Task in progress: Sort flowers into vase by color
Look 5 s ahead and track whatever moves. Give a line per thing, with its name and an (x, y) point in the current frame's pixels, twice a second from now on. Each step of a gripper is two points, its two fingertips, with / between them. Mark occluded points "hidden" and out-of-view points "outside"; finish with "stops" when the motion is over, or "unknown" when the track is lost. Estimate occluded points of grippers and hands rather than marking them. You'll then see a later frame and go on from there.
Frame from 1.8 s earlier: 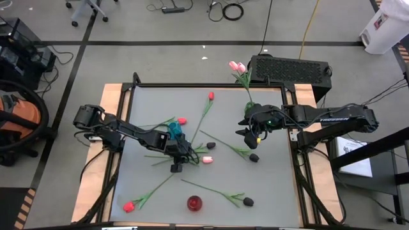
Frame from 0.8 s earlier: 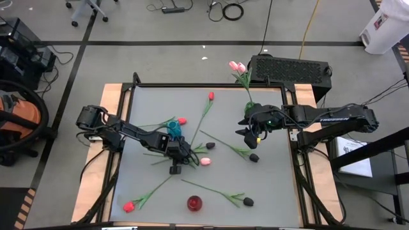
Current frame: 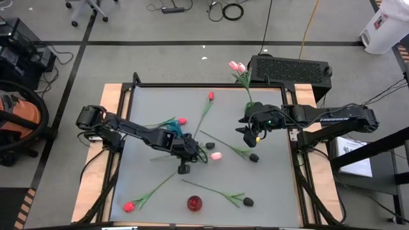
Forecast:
pink tulip: (190, 153) (205, 138) (214, 117) (217, 86) (227, 93) (229, 88) (237, 95) (243, 102) (242, 102) (250, 99) (260, 97)
robot's left gripper: (196, 158)/(196, 158) (213, 139)/(213, 139) (215, 116)/(215, 116) (219, 81)/(219, 81) (226, 94)/(226, 94) (229, 91)/(229, 91) (238, 96)/(238, 96) (242, 104)/(242, 104) (242, 103)/(242, 104) (242, 102)/(242, 104) (240, 97)/(240, 101)
robot's right gripper: (236, 130)/(238, 122) (236, 130)/(239, 122) (253, 106)/(257, 99) (268, 94)/(271, 89) (245, 92)/(249, 86) (241, 95)/(243, 89) (240, 97)/(242, 91) (240, 98)/(242, 91) (241, 95)/(241, 94) (241, 96)/(241, 96) (251, 95)/(251, 95)

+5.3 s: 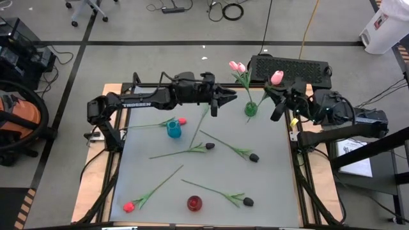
pink tulip: (266, 95) (268, 88) (266, 83) (263, 80) (260, 76) (257, 76) (254, 77) (251, 79) stops
robot's left gripper: (235, 93)/(236, 97) (225, 78)/(226, 82) (225, 79)/(226, 82) (225, 79)/(226, 82) (224, 78)/(225, 82) (224, 78)/(225, 82) (224, 78)/(225, 82) (224, 78)/(225, 82) (224, 79)/(225, 83) (216, 89)/(218, 92) (195, 98)/(197, 101)
robot's right gripper: (264, 88)/(264, 88) (266, 81)/(266, 81) (261, 75)/(261, 75) (262, 67)/(262, 67) (259, 67)/(259, 67) (254, 68)/(254, 68) (254, 70)/(255, 69) (253, 78)/(258, 73) (260, 78)/(267, 72) (265, 92)/(269, 86) (264, 101)/(267, 96)

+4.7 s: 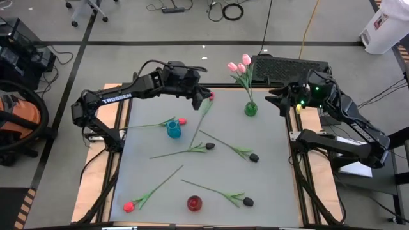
robot's left gripper: (209, 92)/(211, 95) (183, 104)/(186, 107) (161, 107)/(162, 111) (134, 100)/(137, 104) (132, 115)/(134, 119) (140, 120)/(141, 125) (149, 121)/(150, 125) (158, 121)/(158, 125) (159, 121)/(159, 124) stops

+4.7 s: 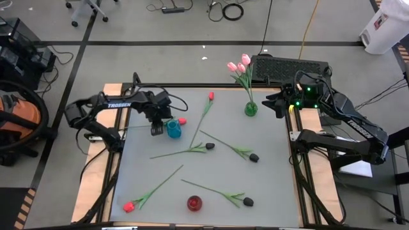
red tulip: (160, 125) (159, 122) (158, 119) (158, 113) (160, 91) (157, 67) (157, 70) (161, 78) (165, 86) (168, 93) (169, 95)
robot's left gripper: (160, 123)/(161, 127) (161, 123)/(161, 126) (160, 124)/(160, 124) (160, 112)/(161, 113) (162, 90)/(162, 91) (157, 69)/(158, 69) (159, 73)/(159, 74) (162, 82)/(163, 83) (168, 89)/(168, 90) (170, 95)/(171, 95) (171, 96)/(171, 97)

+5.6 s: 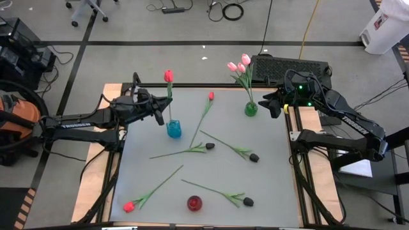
red tulip: (170, 97) (174, 108) stops
robot's left gripper: (171, 97)/(172, 99) (171, 97)/(173, 100) (169, 103)/(171, 106) (160, 95)/(162, 97) (147, 75)/(150, 77) (154, 63)/(158, 66) (151, 61)/(155, 64) (152, 65)/(156, 68) (152, 65)/(156, 68) (150, 66)/(154, 70) (149, 71)/(152, 75)
robot's right gripper: (258, 103)/(262, 98) (258, 103)/(262, 98) (258, 103)/(262, 98) (258, 103)/(262, 98) (257, 104)/(261, 99) (256, 107)/(260, 102) (256, 109)/(259, 103) (251, 106)/(255, 103) (231, 111)/(236, 108) (215, 111)/(222, 112) (202, 108)/(209, 108)

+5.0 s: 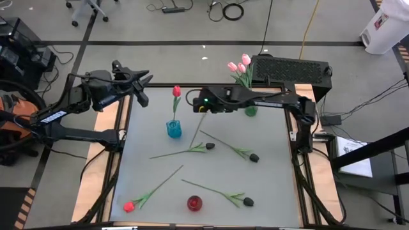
robot's left gripper: (149, 71)/(152, 75) (147, 71)/(151, 75) (147, 72)/(151, 76) (148, 76)/(151, 80) (148, 78)/(151, 83) (148, 78)/(151, 82) (147, 78)/(150, 82) (144, 77)/(148, 82) stops
robot's right gripper: (202, 108)/(209, 108) (205, 105)/(212, 106) (205, 106)/(212, 107) (201, 112)/(207, 113) (200, 114)/(207, 115) (200, 113)/(206, 115) (201, 113)/(205, 114) (202, 114)/(202, 114) (199, 114)/(200, 114) (197, 113)/(201, 114) (194, 115)/(198, 116)

